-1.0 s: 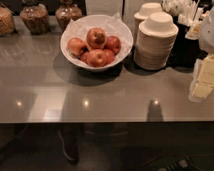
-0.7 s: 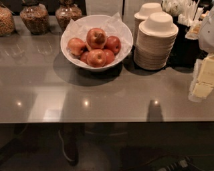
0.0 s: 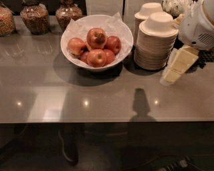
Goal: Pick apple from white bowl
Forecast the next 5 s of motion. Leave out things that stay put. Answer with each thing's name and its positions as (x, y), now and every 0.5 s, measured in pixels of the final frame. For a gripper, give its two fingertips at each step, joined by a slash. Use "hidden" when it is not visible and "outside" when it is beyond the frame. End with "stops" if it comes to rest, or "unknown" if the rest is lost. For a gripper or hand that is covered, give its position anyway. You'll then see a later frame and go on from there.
robot gripper: (165, 83)/(173, 24) (141, 70)/(153, 16) (122, 60)/(134, 10) (100, 56)/(116, 7) (98, 56)/(116, 7) (94, 58)/(113, 10) (91, 57)/(111, 12) (89, 55)/(109, 15) (87, 52)/(105, 21) (86, 50)/(101, 24) (87, 48)/(100, 24)

